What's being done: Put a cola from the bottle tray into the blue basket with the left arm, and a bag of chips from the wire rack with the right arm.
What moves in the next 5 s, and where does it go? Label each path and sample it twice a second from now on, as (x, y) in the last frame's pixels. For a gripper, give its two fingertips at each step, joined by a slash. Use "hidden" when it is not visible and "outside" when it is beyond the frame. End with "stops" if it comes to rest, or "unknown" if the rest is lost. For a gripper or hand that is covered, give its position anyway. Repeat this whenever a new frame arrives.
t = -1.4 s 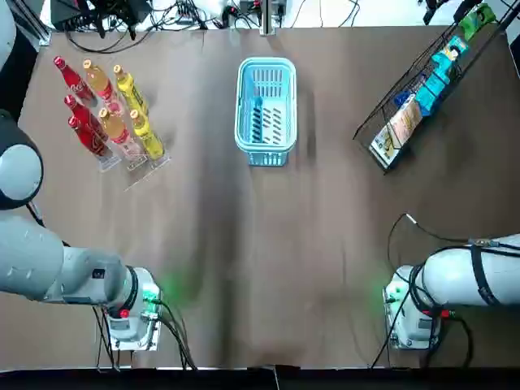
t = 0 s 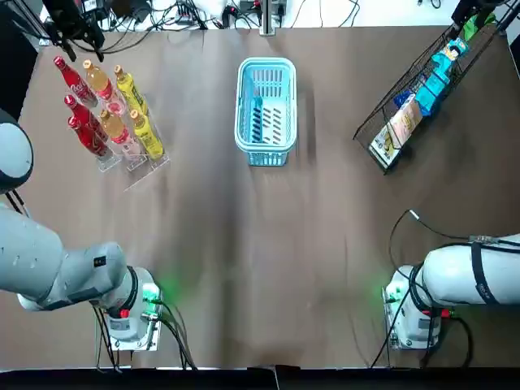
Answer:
red cola bottle: (88, 119) (88, 119) (88, 119) (88, 119) (88, 119) (88, 119) (88, 119) (88, 119) (82, 110) (68, 83) (116, 70)
teal bag of chips: (449, 54) (449, 54) (449, 54) (449, 54) (449, 54) (449, 54) (450, 53) (458, 37) (462, 30) (408, 47) (349, 64)
left gripper: (74, 60)/(102, 61) (70, 80)/(97, 79) (63, 98)/(91, 96) (59, 110)/(84, 107) (61, 112)/(81, 109) (64, 112)/(79, 110) (66, 113)/(78, 110) (67, 114)/(77, 110) (63, 103)/(72, 99) (45, 72)/(56, 68) (96, 55)/(108, 51)
right gripper: (453, 34)/(476, 29) (443, 49)/(463, 47) (438, 58)/(455, 56) (437, 59)/(453, 58) (439, 59)/(451, 58) (440, 59)/(448, 58) (443, 57)/(448, 55) (449, 40)/(455, 38) (454, 32)/(459, 30) (400, 47)/(405, 45) (341, 62)/(347, 60)

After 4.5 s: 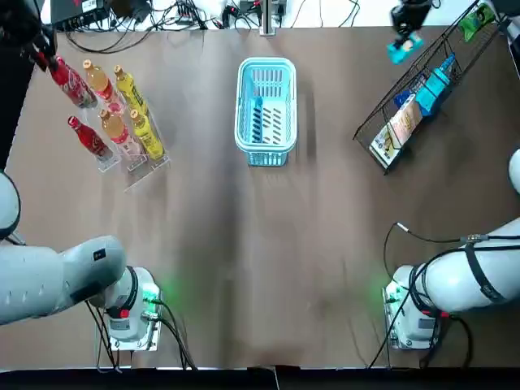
red cola bottle: (67, 81) (120, 70) (164, 70) (193, 72) (220, 70) (246, 73) (252, 106) (253, 124) (257, 132) (262, 126) (265, 122)
teal bag of chips: (405, 48) (345, 65) (298, 80) (279, 98) (276, 114) (274, 122) stops
left gripper: (44, 70)/(55, 66) (100, 54)/(111, 50) (147, 52)/(158, 48) (176, 55)/(188, 50) (204, 54)/(215, 51) (232, 59)/(244, 56) (243, 92)/(254, 91) (246, 112)/(257, 112) (244, 124)/(261, 118) (226, 103)/(248, 93) (198, 81)/(223, 71)
right gripper: (396, 48)/(401, 46) (337, 63)/(343, 61) (292, 78)/(298, 76) (273, 77)/(284, 78) (302, 55)/(317, 56) (360, 29)/(372, 28) (395, 29)/(410, 25) (410, 30)/(429, 24) (408, 28)/(436, 21) (404, 28)/(433, 20) (403, 27)/(432, 18)

